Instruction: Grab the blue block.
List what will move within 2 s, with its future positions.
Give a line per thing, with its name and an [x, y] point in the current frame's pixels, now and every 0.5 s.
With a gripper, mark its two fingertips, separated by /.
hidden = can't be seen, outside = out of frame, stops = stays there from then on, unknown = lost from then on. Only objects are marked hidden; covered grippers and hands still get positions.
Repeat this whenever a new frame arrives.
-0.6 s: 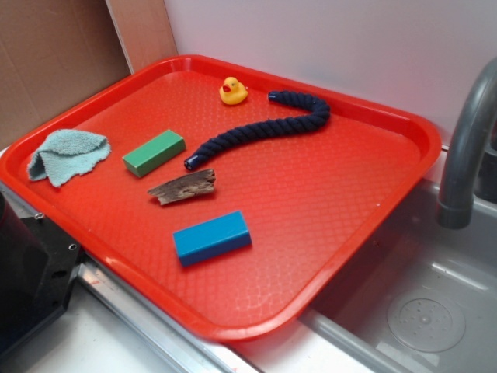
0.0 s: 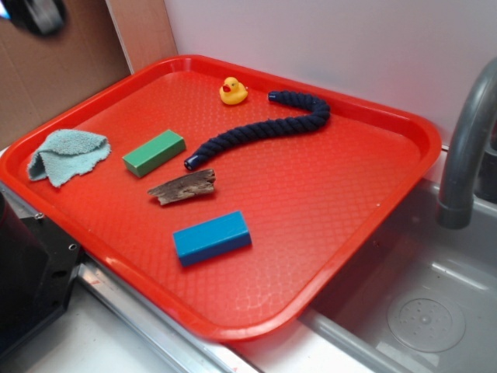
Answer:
blue block: [212, 238] [212, 238] [212, 238] [184, 195] [130, 116]
robot's right gripper: [31, 28]/[62, 46] [148, 183]/[167, 224] [202, 222]/[222, 270] [222, 238]/[238, 273] [127, 112]/[154, 131]

